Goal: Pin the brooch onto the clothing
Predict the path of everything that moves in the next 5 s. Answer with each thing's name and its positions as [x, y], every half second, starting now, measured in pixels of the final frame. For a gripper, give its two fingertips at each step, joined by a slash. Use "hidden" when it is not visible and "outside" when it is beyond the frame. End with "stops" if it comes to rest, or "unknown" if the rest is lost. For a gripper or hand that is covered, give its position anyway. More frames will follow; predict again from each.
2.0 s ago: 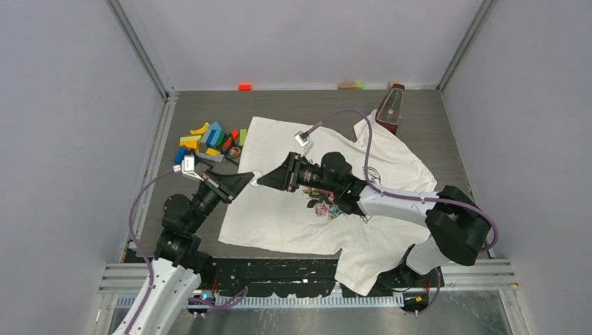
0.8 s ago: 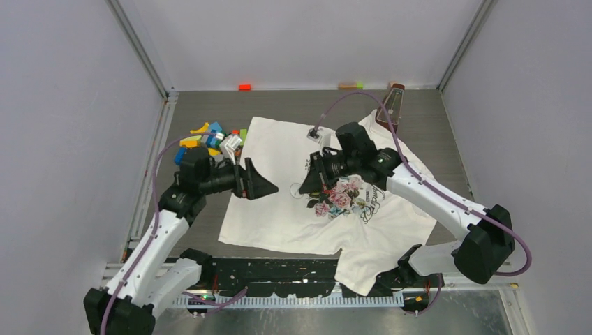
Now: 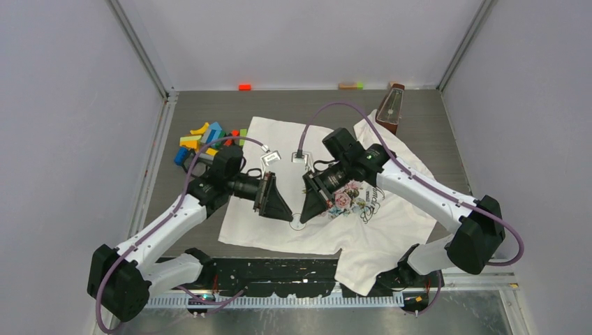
small round white brooch: [297, 222] [297, 223] [293, 203] [288, 175] [288, 175] [286, 175] [285, 173] [281, 169] [272, 164] [264, 162] [265, 163]
robot's left gripper: [292, 213]/[293, 217] [294, 219]/[294, 221] [289, 208]/[289, 209] [284, 174]/[284, 175] [283, 175]/[283, 175] [282, 174]/[283, 175] [281, 173]/[281, 174] [281, 172]/[281, 172] [269, 165]/[270, 165] [260, 163]/[260, 163] [261, 164]/[261, 164]
robot's right gripper: [302, 220]/[302, 220] [301, 222]/[301, 222] [300, 214]/[303, 209] [289, 187]/[293, 181] [291, 171]/[292, 167] [289, 177]/[289, 174] [287, 174]/[287, 174] [286, 175]/[286, 174] [301, 164]/[309, 158] [306, 173]/[319, 172] [296, 172]/[308, 169]

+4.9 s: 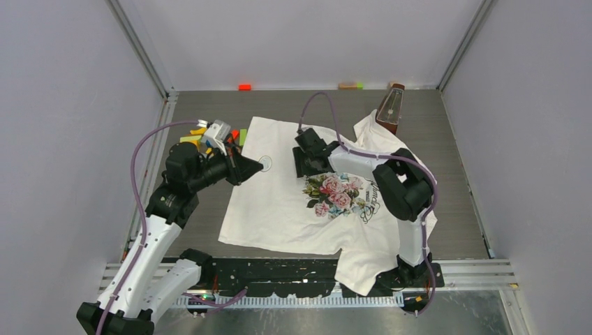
small round white brooch: [265, 163] [265, 163] [265, 163] [260, 161] [257, 159] [257, 159] [257, 159] [292, 165] [317, 152] [336, 155] [350, 167]
robot's left gripper: [261, 164]/[262, 164] [261, 163]/[261, 164] [260, 164]/[261, 164] [256, 162]/[257, 162] [254, 160]/[254, 161] [254, 161]/[255, 161] [254, 161]/[254, 161] [290, 166]/[290, 166] [316, 149]/[317, 149] [338, 155]/[339, 155] [346, 159]/[346, 159]
robot's right gripper: [300, 174]/[312, 171] [289, 173]/[301, 170] [274, 176]/[287, 172] [323, 152]/[342, 151] [367, 163]/[378, 166] [360, 162]/[370, 165] [365, 162]/[368, 163] [361, 163]/[370, 165] [361, 168]/[366, 169] [361, 168]/[361, 168] [357, 165]/[357, 165]

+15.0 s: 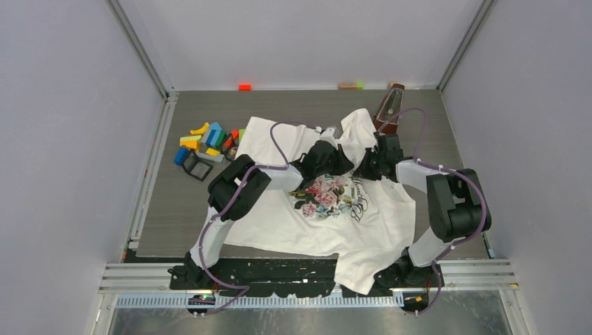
small round white brooch: [354, 167] [354, 168] [354, 168] [355, 171] [354, 173] [352, 175] [352, 172] [351, 166] [340, 178] [337, 180] [333, 180]
robot's left gripper: [353, 165]/[353, 165] [352, 165]/[353, 165] [354, 166]/[355, 167] [356, 169]/[357, 169] [354, 171]/[355, 171] [352, 172]/[352, 173] [352, 169]/[352, 169] [348, 164]/[348, 164] [338, 178]/[339, 178] [331, 179]/[332, 179] [331, 179]/[331, 180]
robot's right gripper: [355, 174]/[355, 174] [353, 175]/[353, 175] [354, 176]/[354, 176] [355, 178]/[355, 178] [353, 180]/[353, 180] [350, 183]/[350, 183] [352, 178]/[354, 180] [360, 158]/[370, 160] [345, 175]/[354, 172] [335, 183]/[344, 178] [336, 185]/[341, 182]

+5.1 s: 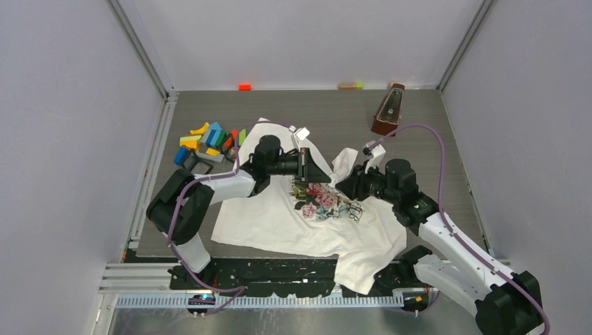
small round white brooch: [333, 180] [332, 181] [330, 184] [328, 188] [326, 188] [325, 186] [323, 182] [319, 186] [317, 191] stops
white floral T-shirt: [311, 205] [311, 205] [311, 205] [311, 205] [311, 205] [310, 205] [309, 207] [304, 211] stops
robot's left gripper: [330, 180]/[331, 180] [330, 179]/[331, 179] [329, 183]/[329, 183] [327, 187]/[327, 187] [324, 186]/[325, 186] [321, 184]/[322, 184] [318, 180]/[318, 180] [315, 185]/[315, 185] [312, 191]/[312, 191] stops
robot's right gripper: [336, 185]/[340, 183] [337, 185]/[337, 185] [334, 188]/[334, 188] [330, 193]/[330, 193] [329, 193]/[329, 193] [329, 192]/[330, 192] [330, 189]/[337, 185] [327, 190]/[332, 182] [320, 194]/[323, 186] [316, 197]/[318, 191] [314, 195]/[315, 193]

